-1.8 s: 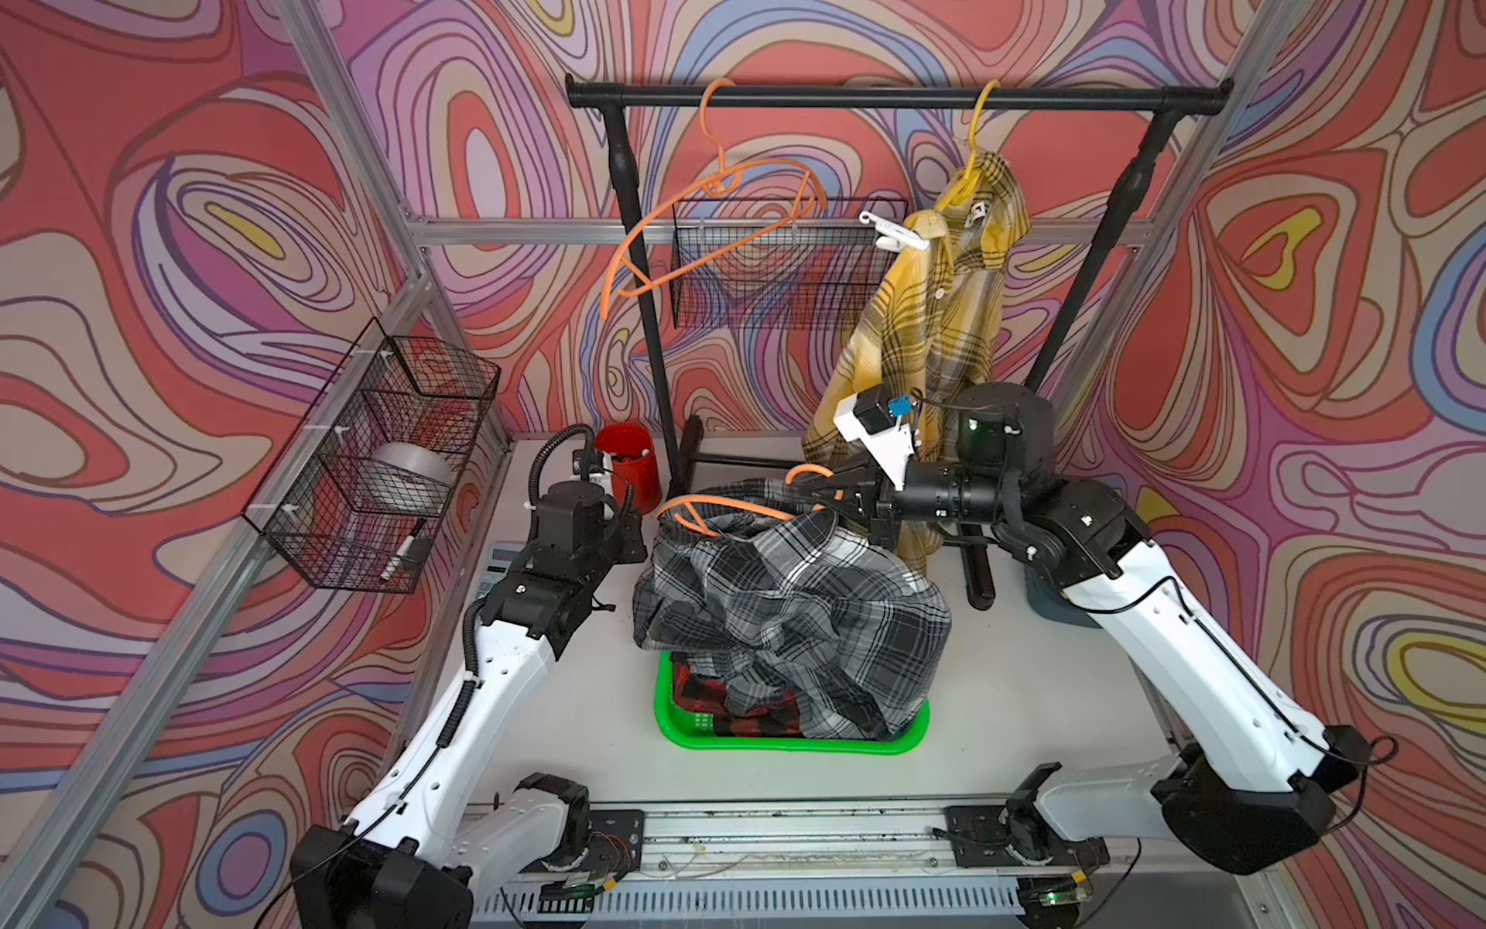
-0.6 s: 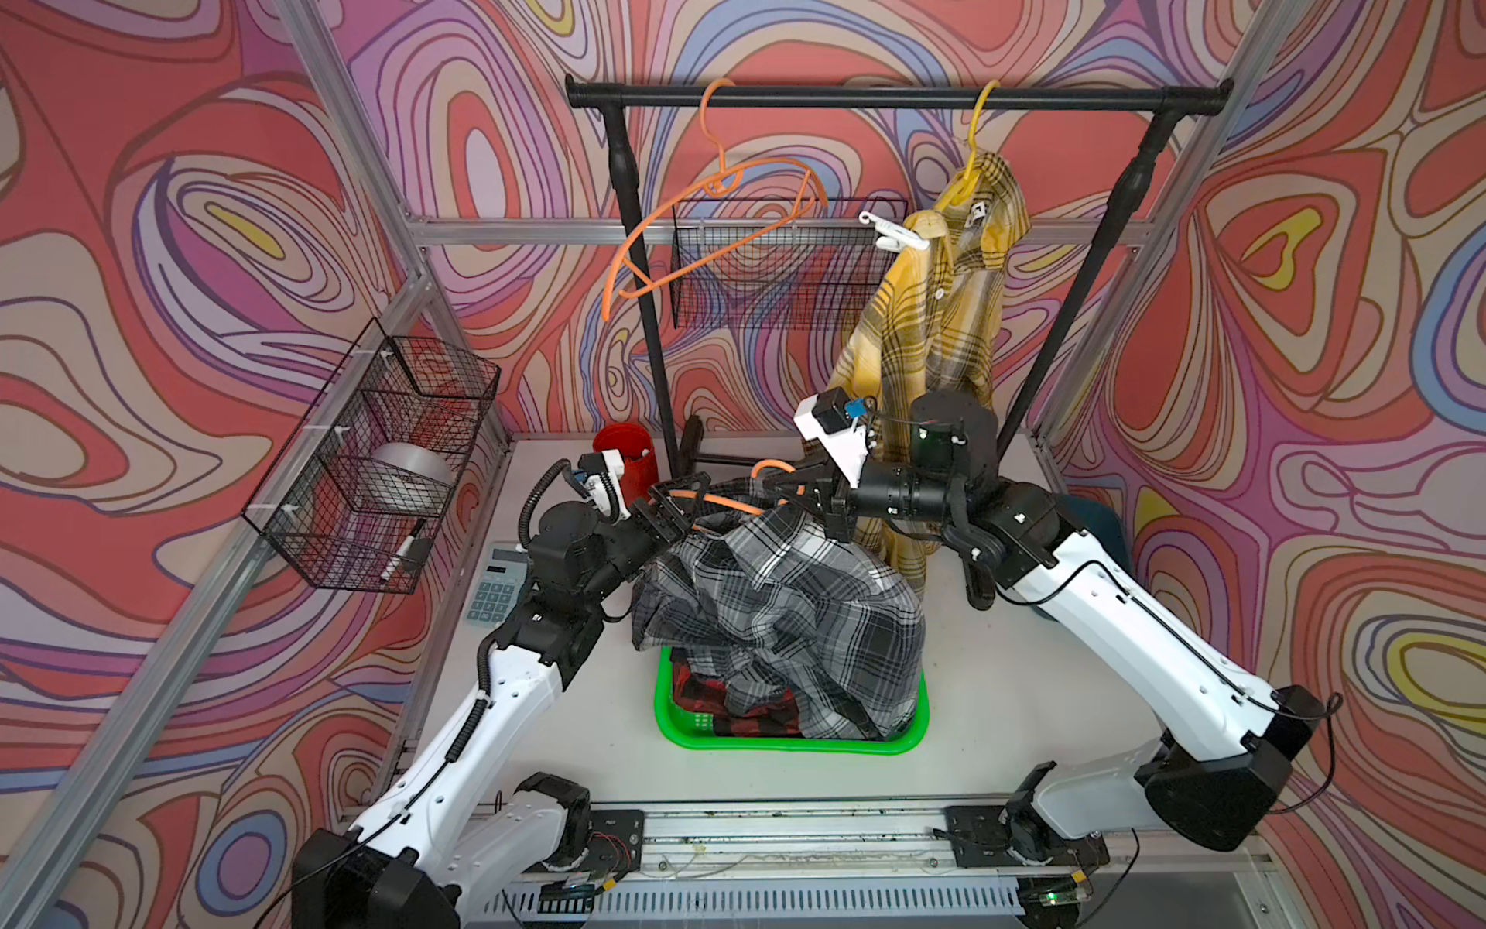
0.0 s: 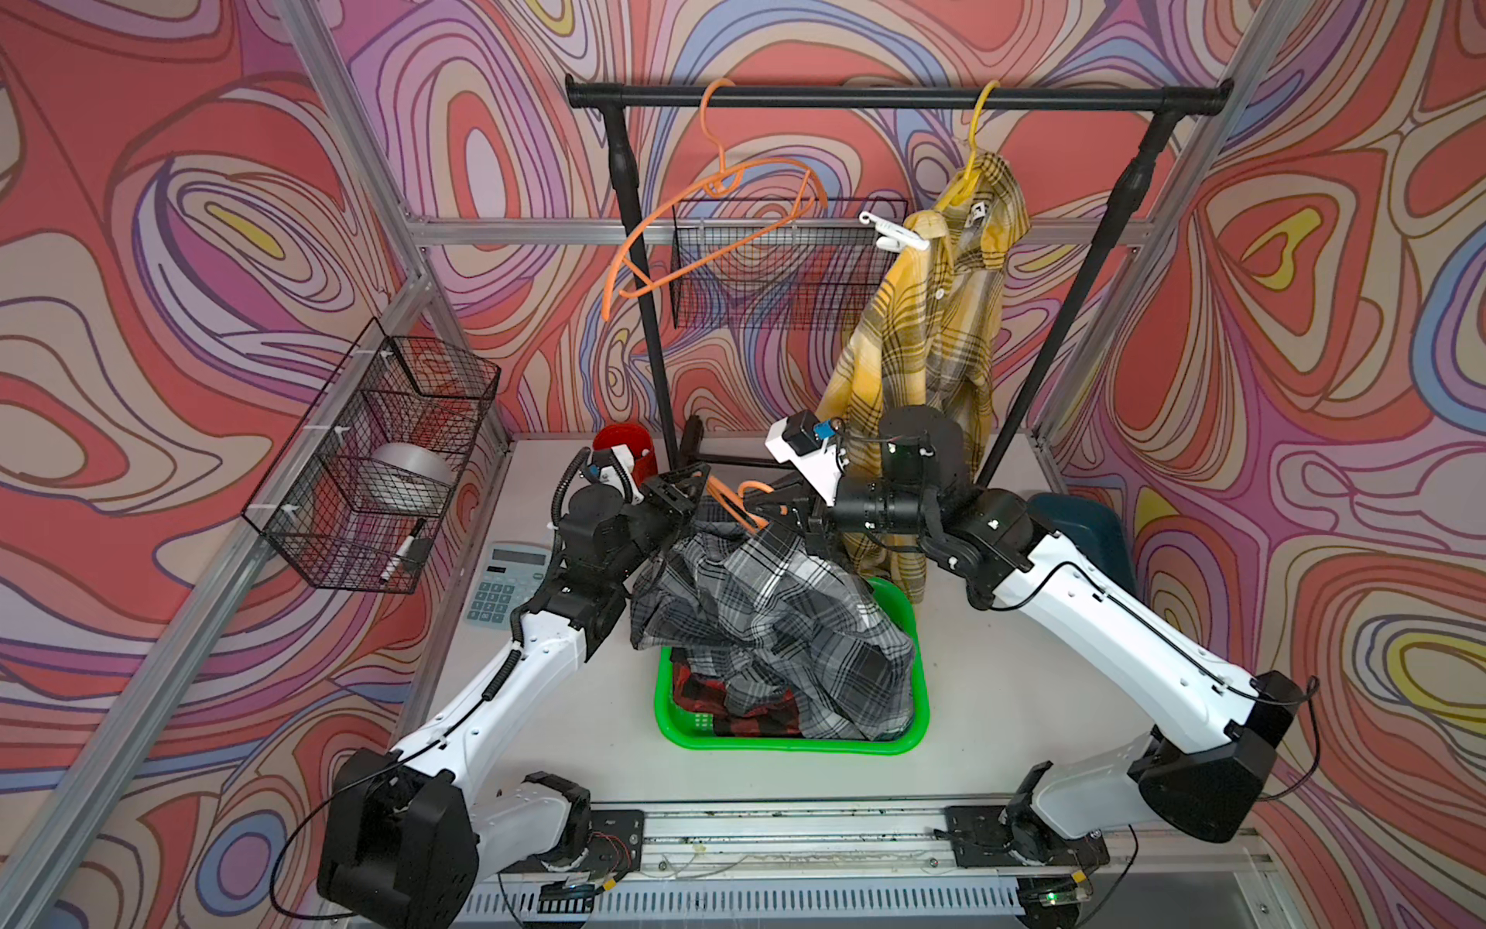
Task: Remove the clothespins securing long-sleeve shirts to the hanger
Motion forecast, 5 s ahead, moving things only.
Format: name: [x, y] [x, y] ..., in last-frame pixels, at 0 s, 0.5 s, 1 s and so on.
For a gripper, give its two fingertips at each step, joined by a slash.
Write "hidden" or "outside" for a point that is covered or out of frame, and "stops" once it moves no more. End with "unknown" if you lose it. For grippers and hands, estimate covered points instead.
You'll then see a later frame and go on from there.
orange hanger: [743, 509] [731, 529] [731, 515] [731, 490] [732, 495] [712, 495] [664, 476] [631, 461] [636, 463] stops
robot's left gripper: [705, 479]/[709, 470] [727, 458]/[732, 445] [682, 462]/[690, 442] [700, 486]/[710, 461] [720, 478]/[725, 464] [707, 449]/[708, 448] [556, 420]/[555, 418] [540, 424]/[539, 422] stops
robot's right gripper: [745, 506]/[746, 502] [742, 521]/[743, 516] [754, 486]/[757, 482] [753, 466]/[756, 462] [743, 475]/[746, 471] [735, 521]/[750, 491] [746, 536]/[764, 493] [729, 532]/[744, 488] [717, 520]/[732, 475] [728, 503]/[743, 459] [706, 505]/[713, 478]

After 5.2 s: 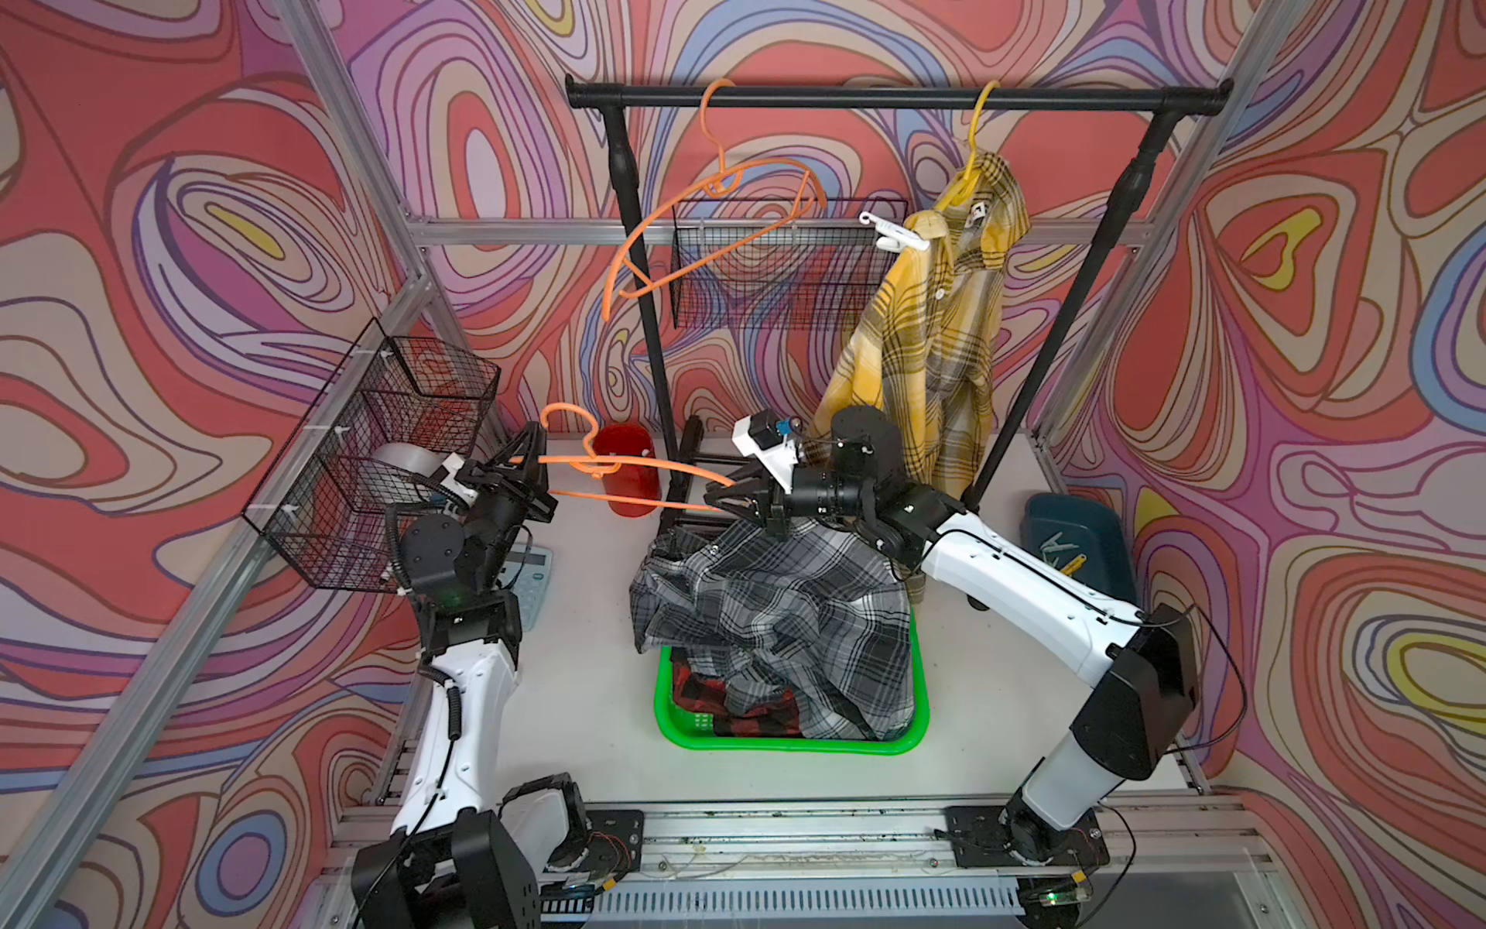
orange hanger: [643, 474] [709, 441] [775, 408] [825, 360] [866, 298] [873, 246] [861, 204] [860, 212] [851, 218] [845, 225] [843, 233]
white clothespin: [894, 232] [894, 232] [894, 232] [894, 232] [900, 235] [900, 235] [894, 232] [907, 238] stops
robot's left gripper: [543, 431]/[542, 429] [536, 393]/[520, 355] [467, 416]/[505, 387] [472, 434]/[513, 403] [475, 435]/[521, 406] [486, 439]/[532, 411] [501, 449]/[547, 422] [505, 455]/[550, 427] [530, 504]/[569, 471] [594, 596]/[622, 556] [627, 599]/[649, 556]
robot's right gripper: [706, 497]/[708, 488] [754, 466]/[759, 459] [847, 459]/[856, 455] [887, 419]/[897, 415] [938, 384]/[951, 381] [884, 334]/[898, 331] [884, 284]/[897, 282] [875, 283]/[887, 281] [857, 299]/[868, 297] [813, 409]/[866, 385] [804, 539]/[854, 509]

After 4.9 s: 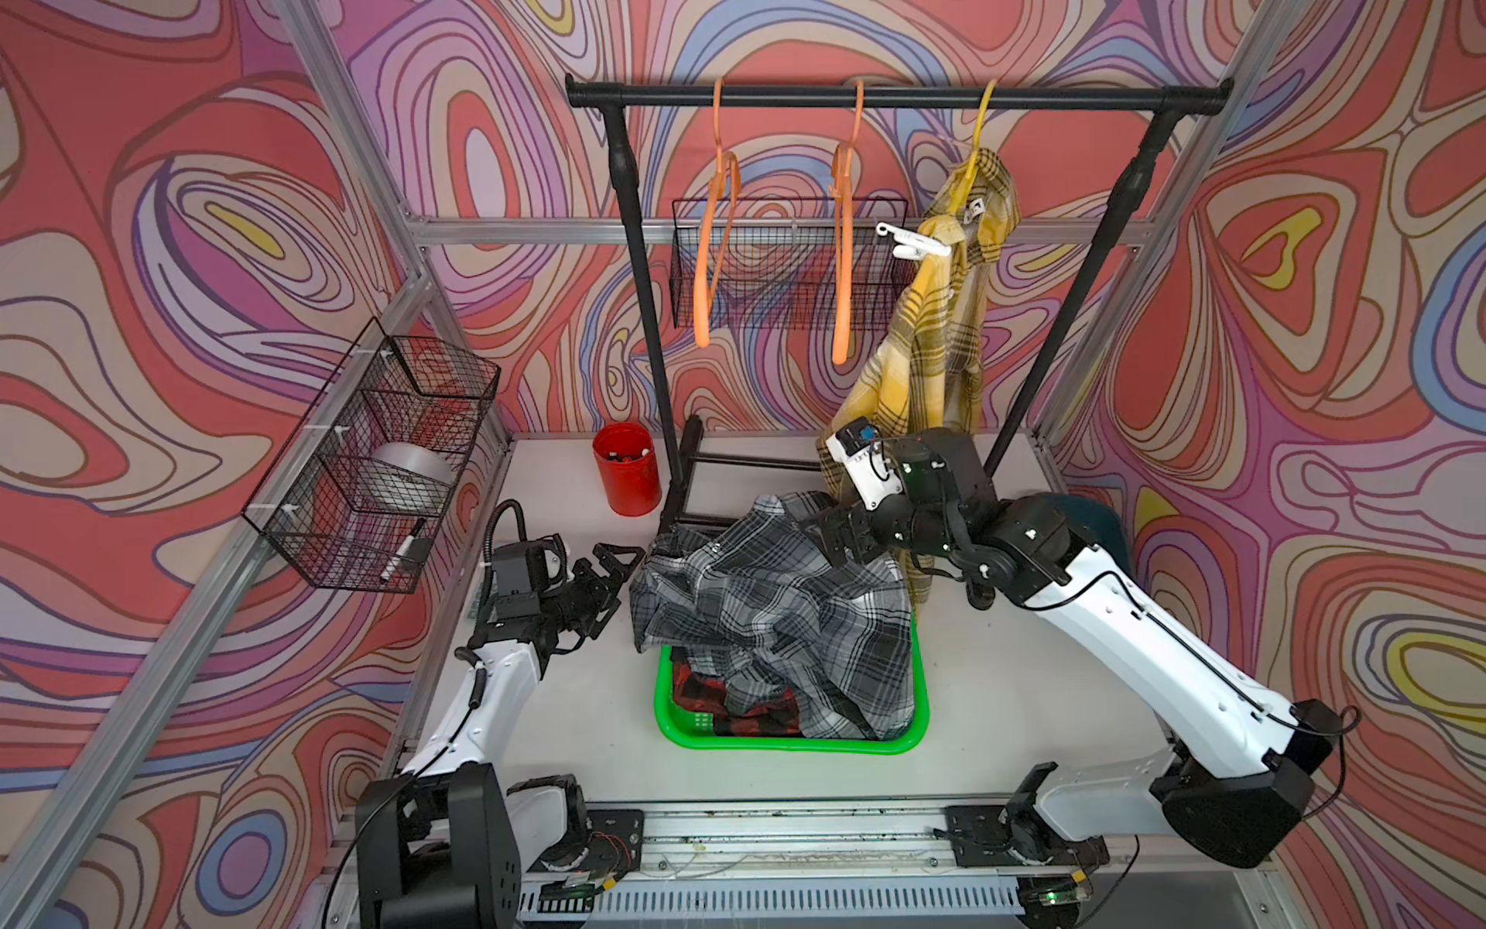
gray plaid shirt: [780, 608] [783, 608] [790, 628] [797, 647] [801, 652] [801, 651] [800, 650] [809, 647] stops
robot's left gripper: [620, 599]/[641, 557] [665, 556]/[668, 548] [786, 584]/[787, 583] [764, 674]/[765, 674] [741, 687]/[742, 687] [738, 687]/[741, 687] [716, 637]/[758, 641] [683, 566]/[734, 580] [733, 482]/[779, 496] [812, 431]/[850, 446] [881, 458]/[917, 475]
robot's right gripper: [802, 526]/[852, 495] [804, 562]/[852, 539] [782, 599]/[818, 583] [783, 657]/[820, 652] [795, 604]/[837, 595] [759, 645]/[801, 633] [767, 645]/[811, 641] [802, 603]/[855, 594] [844, 507]/[909, 492] [890, 394]/[969, 382] [918, 338]/[991, 334]

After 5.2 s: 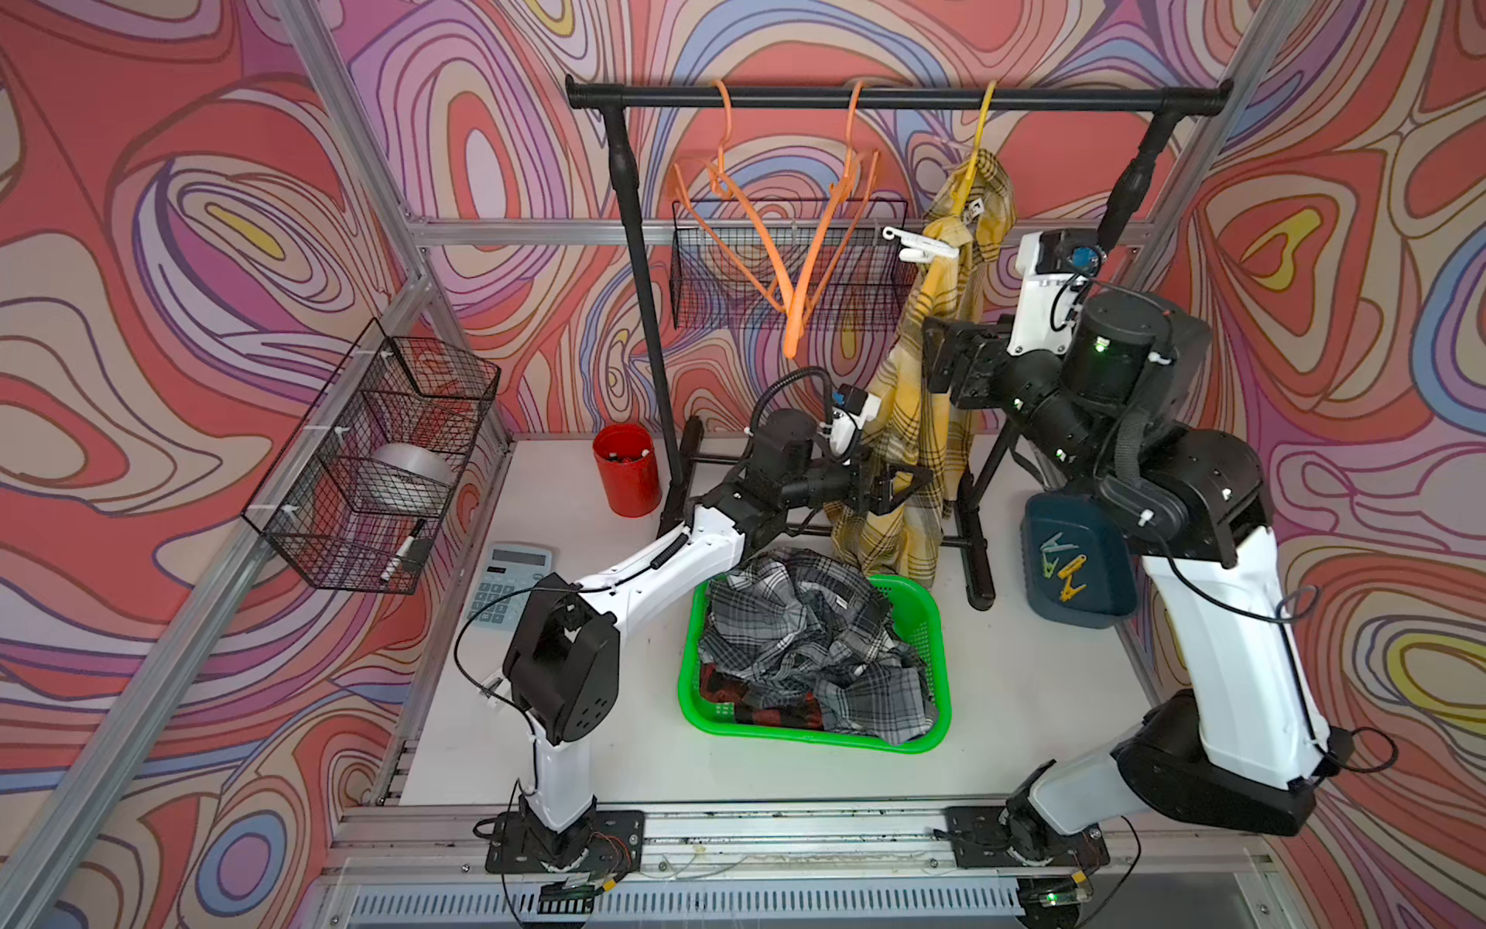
yellow plaid shirt: [924, 379] [929, 379] [932, 379] [932, 379] [926, 379] [921, 382] [917, 386] [919, 386] [916, 391] [913, 431] [908, 457]
yellow hanger: [961, 211] [967, 214] [971, 216] [975, 216] [971, 211] [964, 198] [957, 186] [966, 172] [961, 181] [948, 262] [937, 318]
white clothespin: [920, 244] [933, 249] [952, 254] [958, 255] [954, 250] [952, 233] [950, 216] [963, 204] [958, 218] [944, 298] [931, 355]
robot's left gripper: [893, 458]/[928, 476] [920, 468]/[955, 484] [928, 479]/[963, 496] [922, 483]/[957, 500] [854, 454]/[890, 466] [825, 457]/[865, 469] [808, 452]/[848, 463] [794, 454]/[834, 463] [780, 452]/[821, 460] [760, 452]/[800, 457] [714, 459]/[753, 455]
robot's right gripper: [926, 322]/[997, 321] [911, 320]/[975, 319] [941, 313]/[990, 313] [961, 311]/[974, 311] [960, 304]/[973, 304] [958, 284]/[972, 283] [964, 263]/[978, 262] [979, 255]/[993, 254] [978, 263]/[992, 260] [964, 350]/[977, 347] [941, 413]/[952, 410]

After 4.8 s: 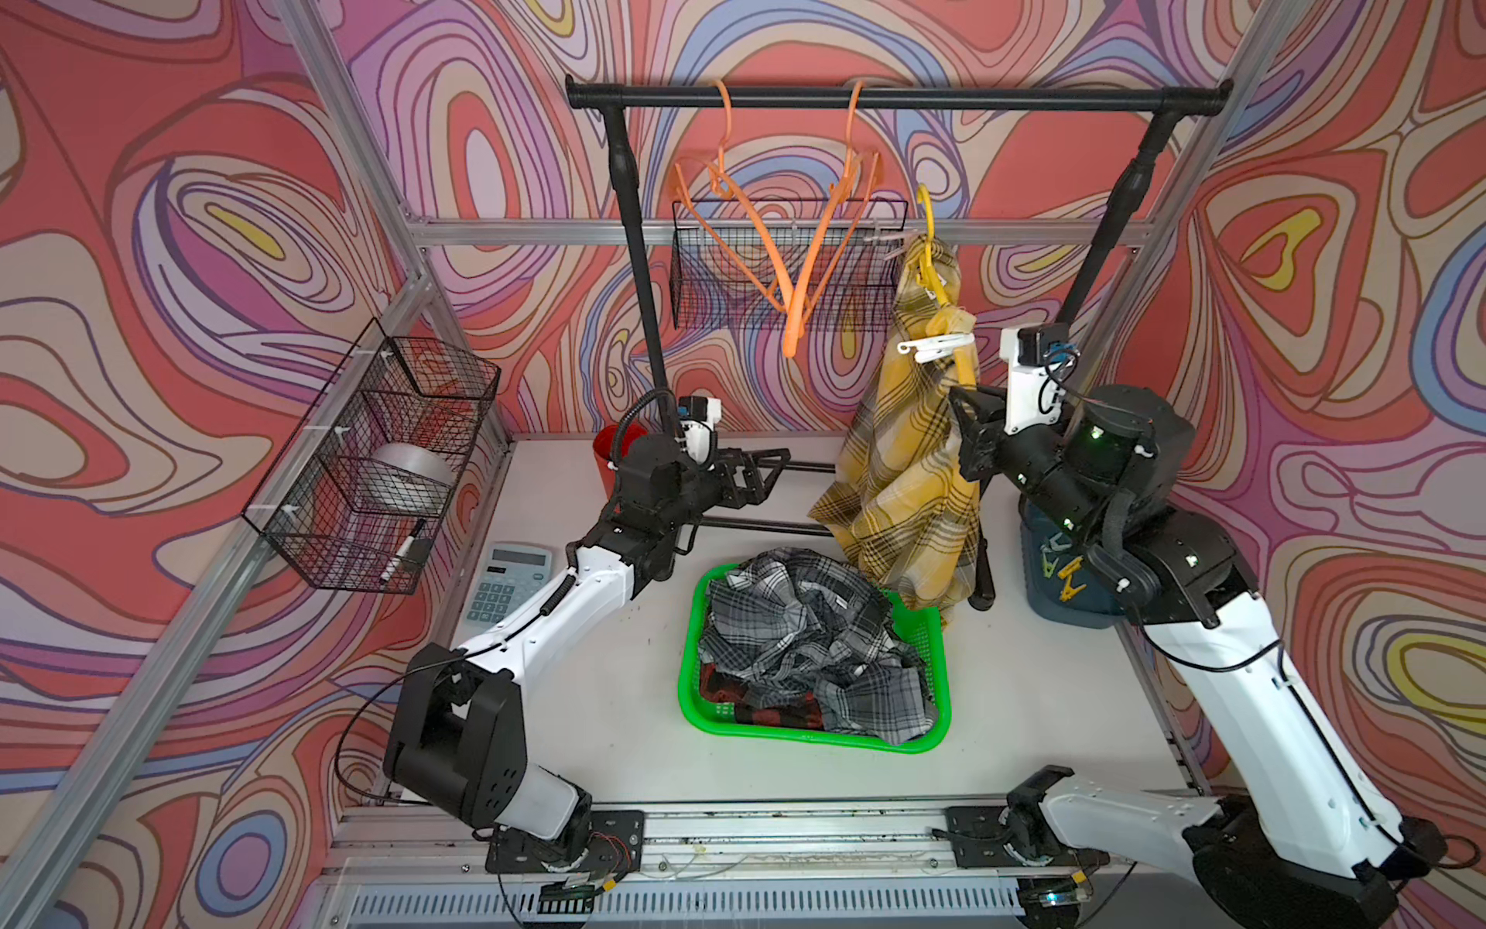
yellow plaid shirt: [910, 455] [904, 459] [918, 452] [905, 502] [874, 540] [812, 515] [741, 469] [714, 453] [693, 436] [664, 372] [673, 341]
yellow hanger: [940, 311] [933, 329] [952, 314] [909, 391] [829, 454] [734, 426] [678, 374] [658, 352] [614, 318] [590, 211] [601, 165]
white clothespin: [936, 346] [924, 367] [959, 359] [926, 425] [851, 472] [770, 441] [742, 396] [734, 377] [695, 346] [699, 267] [710, 221]
pink clothespin: [903, 239] [896, 247] [886, 243] [840, 344] [759, 428] [654, 414] [579, 366] [543, 347] [493, 318] [427, 202] [427, 167]
robot's left gripper: [743, 451]/[783, 454] [693, 480]/[728, 470] [696, 473]/[730, 463] [697, 471]/[730, 461] [666, 501]/[699, 486] [642, 517]/[676, 499] [617, 521]/[651, 498] [635, 467]/[642, 463] [695, 428]/[696, 428] [718, 374]/[719, 375] [807, 401]/[808, 402]
robot's right gripper: [952, 391]/[964, 388] [931, 425]/[941, 422] [980, 393]/[992, 388] [966, 465]/[976, 460] [883, 517]/[890, 512] [803, 471]/[808, 464] [785, 418]/[788, 410] [783, 408]/[785, 399] [749, 375]/[750, 366] [759, 307]/[760, 294] [776, 262]/[776, 249]

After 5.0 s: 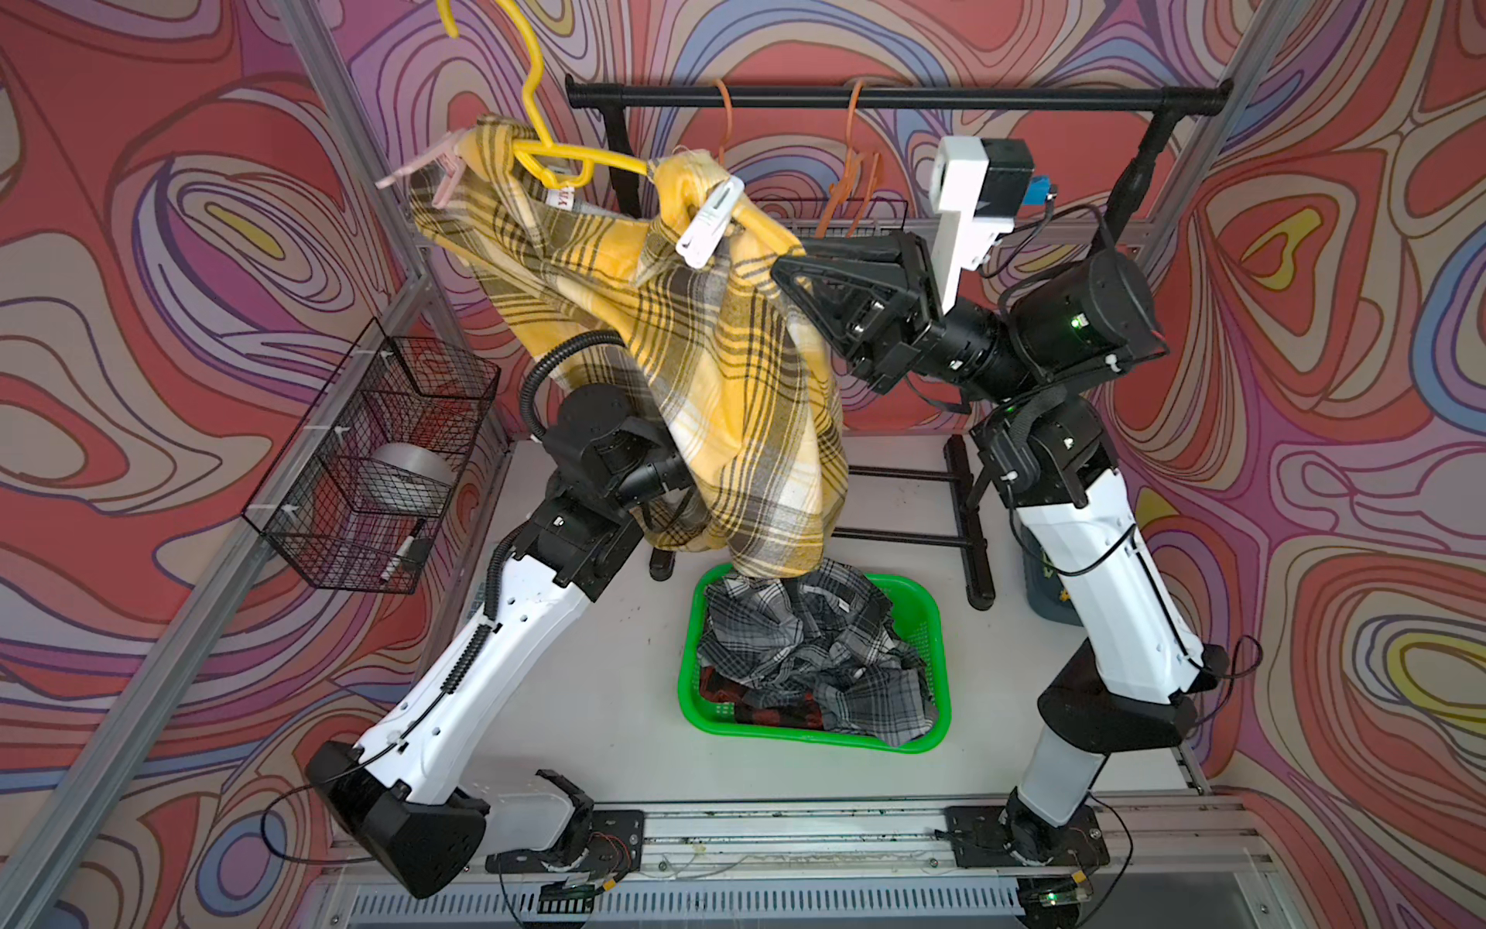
yellow plaid shirt: [673, 341] [715, 418] [755, 560] [776, 590] [777, 581] [776, 581] [776, 581] [779, 582] [783, 583] [794, 602] [796, 629]
yellow hanger: [601, 165] [636, 276] [687, 451] [734, 497] [748, 477] [748, 478] [748, 478] [748, 478] [748, 478] [748, 506] [764, 553]
white clothespin: [710, 221] [727, 318] [743, 476] [773, 520] [787, 502] [787, 504] [787, 504] [787, 504] [787, 504] [789, 523] [803, 571]
pink clothespin: [427, 167] [497, 274] [587, 437] [653, 478] [666, 458] [664, 460] [662, 462] [662, 461] [662, 460] [662, 502] [680, 539]
robot's left gripper: [807, 401]/[808, 402] [854, 473]/[855, 473] [802, 594]/[803, 594] [741, 618]/[782, 624] [634, 622]/[691, 612] [607, 628]/[656, 601] [626, 611]/[666, 585] [662, 587]/[666, 584] [708, 532]/[709, 532] [787, 620]/[788, 620] [777, 650]/[795, 652]
robot's right gripper: [776, 262]/[776, 249] [784, 353]/[785, 343] [786, 503]/[788, 496] [811, 544]/[814, 538] [824, 527]/[828, 521] [824, 529]/[827, 523] [823, 530]/[826, 525] [823, 530]/[827, 524] [823, 528]/[826, 523] [829, 542]/[832, 537] [837, 596]/[840, 592]

